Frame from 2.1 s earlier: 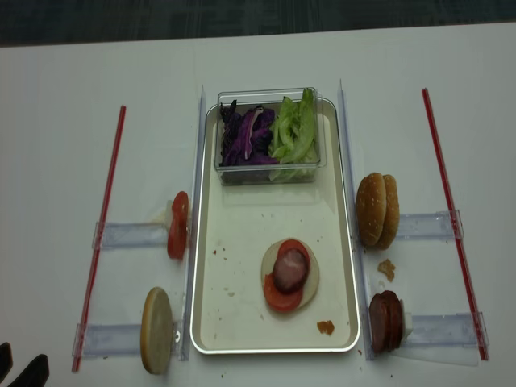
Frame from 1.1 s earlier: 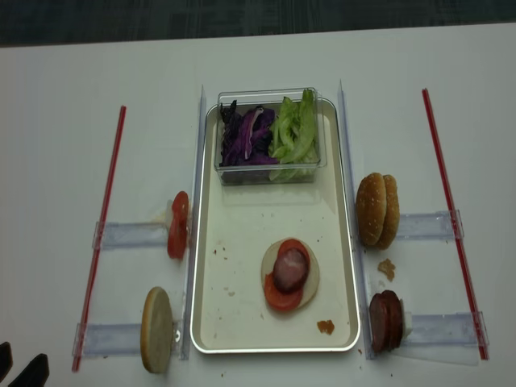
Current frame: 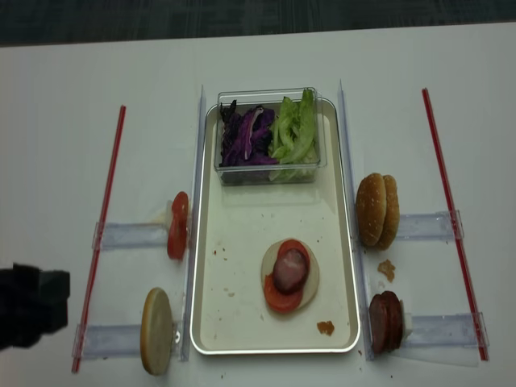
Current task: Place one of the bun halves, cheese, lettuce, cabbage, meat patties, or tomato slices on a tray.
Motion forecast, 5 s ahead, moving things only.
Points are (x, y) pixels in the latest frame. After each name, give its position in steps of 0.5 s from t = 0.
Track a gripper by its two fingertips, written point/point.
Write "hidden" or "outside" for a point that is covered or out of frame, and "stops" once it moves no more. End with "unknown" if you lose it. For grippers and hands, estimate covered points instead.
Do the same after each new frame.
black robot gripper: (24, 271)/(66, 274) (61, 183)/(100, 183) (98, 94)/(134, 93) (120, 89)/(153, 88) (129, 99)/(160, 98) (171, 95)/(201, 96) (214, 103)/(243, 103) (228, 119)/(255, 113) (230, 126)/(254, 122) (233, 134)/(254, 131) (235, 138)/(252, 136)

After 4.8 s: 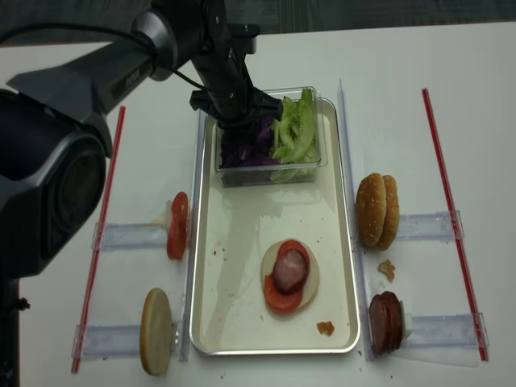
purple cabbage strip: (246, 135) (244, 134) (242, 133) (241, 133) (243, 132) (257, 126) (266, 148) (272, 200) (278, 253) (286, 262) (290, 257)
black robot gripper: (235, 139)/(253, 136) (236, 138)/(250, 136) (237, 138)/(246, 136) (238, 138)/(243, 136) (241, 139)/(247, 137) (259, 135)/(265, 134) (269, 160)/(276, 159) (273, 215)/(280, 215) (277, 270)/(283, 271) (281, 279)/(288, 281) (283, 272)/(290, 275)

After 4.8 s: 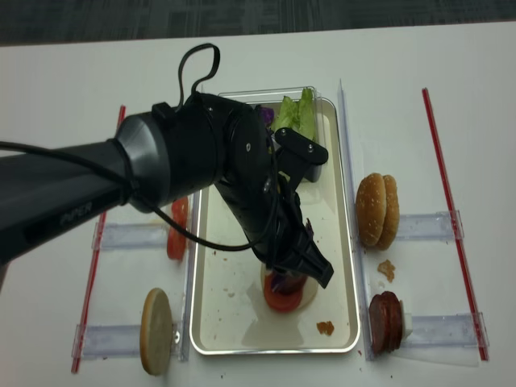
black robot gripper: (283, 273)/(290, 275) (283, 272)/(291, 275) (284, 272)/(291, 274) (283, 272)/(291, 274) (281, 272)/(293, 277) (277, 273)/(295, 281) (272, 274)/(296, 285) (270, 262)/(297, 277) (268, 232)/(299, 249) (269, 206)/(303, 226) (252, 177)/(288, 194)

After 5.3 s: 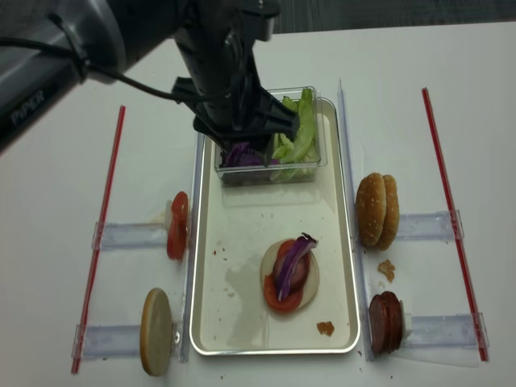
black robot gripper: (230, 153)/(266, 164) (124, 89)/(164, 92) (84, 84)/(124, 84) (73, 95)/(115, 96) (49, 148)/(94, 149) (28, 209)/(74, 210) (14, 264)/(60, 261) (0, 317)/(47, 312) (0, 334)/(41, 340) (0, 339)/(38, 349) (0, 339)/(40, 350)

